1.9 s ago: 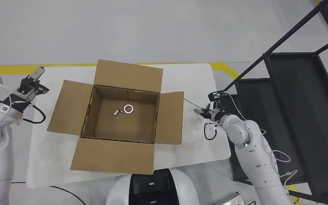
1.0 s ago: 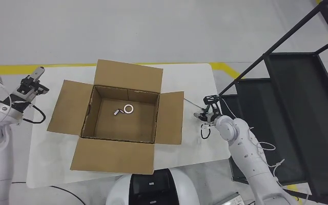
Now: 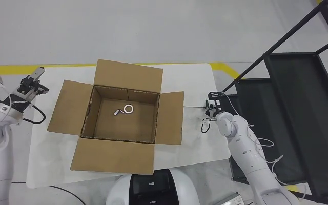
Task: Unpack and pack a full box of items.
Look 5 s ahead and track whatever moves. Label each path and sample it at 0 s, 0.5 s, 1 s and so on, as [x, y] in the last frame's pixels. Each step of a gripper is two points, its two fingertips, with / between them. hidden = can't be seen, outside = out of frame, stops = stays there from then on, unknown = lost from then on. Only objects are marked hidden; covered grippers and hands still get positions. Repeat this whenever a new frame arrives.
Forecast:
brown cardboard box: [121, 115] [121, 115] [121, 115] [120, 115] [115, 118] [106, 121] [102, 123] [102, 123] [102, 121] [100, 117] [98, 116]
green T-handle hex key: [197, 107] hidden hidden hidden hidden [161, 107] stops
silver metal ring: [129, 109] [129, 109] [129, 109] [129, 109] [124, 110] [116, 112] [113, 112] [113, 112] [113, 111] [112, 109] [111, 109]
small metal fitting: [118, 112] [118, 112] [118, 112] [118, 112] [114, 114] [107, 117] [104, 118] [104, 118] [103, 116] [102, 113] [100, 112]
robot's left gripper: [45, 83]/[42, 68] [45, 83]/[42, 68] [45, 83]/[41, 68] [45, 83]/[42, 67] [36, 84]/[32, 68] [34, 83]/[29, 67] [40, 80]/[39, 65] [66, 96]/[68, 87] [90, 102]/[101, 95] [78, 92]/[94, 86] [63, 87]/[79, 76]
robot's right gripper: [207, 108]/[207, 108] [210, 105]/[210, 105] [183, 107]/[201, 102] [167, 110]/[184, 98] [151, 107]/[168, 93] [153, 103]/[171, 90] [176, 97]/[196, 89] [196, 99]/[217, 93] [200, 104]/[219, 100] [198, 107]/[217, 101] [194, 109]/[212, 102]

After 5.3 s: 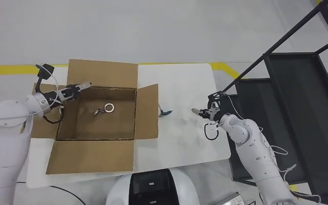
brown cardboard box: [96, 115] [89, 113] [85, 112] stops
green T-handle hex key: [161, 107] [161, 107] [161, 107] [161, 107] [161, 107] [161, 106] [160, 105] [159, 104] [160, 102] [163, 93] [169, 81]
silver metal ring: [109, 108] [102, 105] [99, 104] stops
small metal fitting: [98, 112] [92, 110] [89, 110] stops
robot's left gripper: [76, 92]/[91, 84] [62, 93]/[81, 82] [61, 90]/[74, 80] [65, 90]/[65, 78] [62, 89]/[60, 77] stops
robot's right gripper: [191, 110]/[209, 103] [185, 111]/[203, 102] [182, 112]/[201, 101] [172, 120]/[184, 98] [172, 120]/[178, 96] [173, 123]/[176, 97] [171, 120]/[171, 96] [170, 117]/[168, 99] [166, 114]/[165, 105] [164, 107]/[164, 106] [173, 90]/[173, 89]

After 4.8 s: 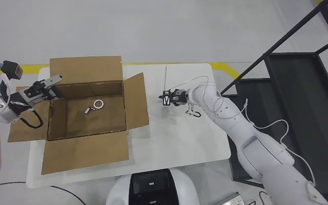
brown cardboard box: [85, 112] [85, 112] [85, 112] [85, 112] [88, 112] [102, 111] [126, 110] [134, 111] stops
green T-handle hex key: [166, 88] [173, 71] [137, 89] [118, 99] [117, 98] [117, 98] [118, 99] [121, 104] [133, 117] [139, 121] [144, 125]
silver metal ring: [98, 104] [98, 104] [98, 104] [98, 104] [99, 104] [110, 104] [129, 104] hidden [139, 105] stops
small metal fitting: [89, 110] [89, 110] [89, 110] [89, 110] [90, 109] [101, 109] [119, 109] hidden [130, 110] stops
robot's left gripper: [62, 89]/[60, 77] [62, 89]/[60, 77] [62, 89]/[60, 77] [36, 88]/[30, 71] outside [31, 100]/[37, 78] [66, 94]/[75, 79] [58, 88]/[59, 71] [49, 86]/[46, 68] [49, 86]/[46, 68] [52, 93]/[52, 75]
robot's right gripper: [168, 99]/[168, 98] [173, 85]/[173, 84] [139, 105]/[139, 104] [125, 113]/[125, 112] [125, 113]/[125, 112] [125, 113]/[125, 112] [125, 113]/[125, 112] [130, 117]/[129, 116] [139, 128]/[139, 127] [141, 134]/[135, 112] [144, 134]/[142, 96]

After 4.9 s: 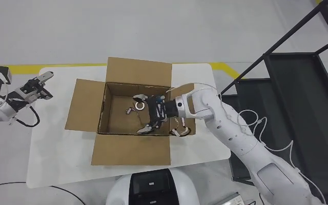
robot's left gripper: [52, 90]/[51, 73] [62, 101]/[53, 82] [63, 107]/[56, 87] [65, 106]/[58, 86] [74, 106]/[68, 83] [78, 104]/[62, 81] [95, 107]/[85, 88] [107, 112]/[104, 95] [113, 118]/[117, 100] [112, 113]/[114, 93] [95, 99]/[82, 76]
robot's right gripper: [139, 135]/[134, 97] [178, 120]/[183, 87] [182, 118]/[188, 87] [204, 96]/[200, 85] [207, 94]/[202, 96] [193, 97]/[182, 99] [172, 100]/[164, 102] [156, 105]/[157, 105] [150, 111]/[155, 109] [162, 108]/[160, 107] [174, 134]/[175, 132]

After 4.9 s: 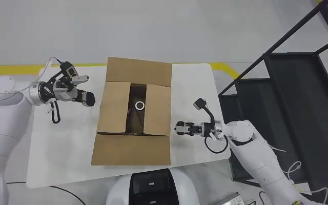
brown cardboard box: [135, 111] [135, 111] [134, 110] [135, 111] [135, 111] [134, 111] [135, 100] stops
robot's left gripper: [97, 100]/[86, 76] [88, 102]/[74, 79] [85, 103]/[69, 81] [88, 104]/[76, 84] [88, 107]/[77, 87] [87, 108]/[76, 88] [87, 108]/[76, 89] [91, 111]/[81, 95] [103, 119]/[107, 111] [103, 116]/[107, 108] [102, 117]/[109, 112]
robot's right gripper: [176, 129]/[176, 128] [169, 147]/[170, 146] [180, 155]/[164, 160] [187, 123]/[162, 128] [179, 135]/[173, 136] [166, 161]/[161, 160] [175, 138]/[159, 139] [164, 126]/[159, 125] [162, 122]/[159, 120] [177, 83]/[175, 85] [173, 69]/[179, 76]

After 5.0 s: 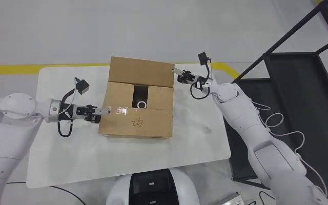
brown cardboard box: [137, 99] [137, 106] [136, 109] stops
robot's left gripper: [102, 117]/[109, 112] [104, 118]/[111, 113] [106, 118]/[113, 113] [109, 111]/[117, 103] [107, 105]/[115, 97] [104, 107]/[113, 99] stops
robot's right gripper: [173, 69]/[179, 76] [170, 65]/[169, 74] [167, 89]/[165, 94] [166, 99]/[165, 102] [166, 100]/[166, 103] [180, 98]/[178, 99] [195, 126]/[194, 130] [188, 135]/[192, 144] [198, 129]/[199, 142] [197, 123]/[195, 136] [214, 115]/[208, 128]

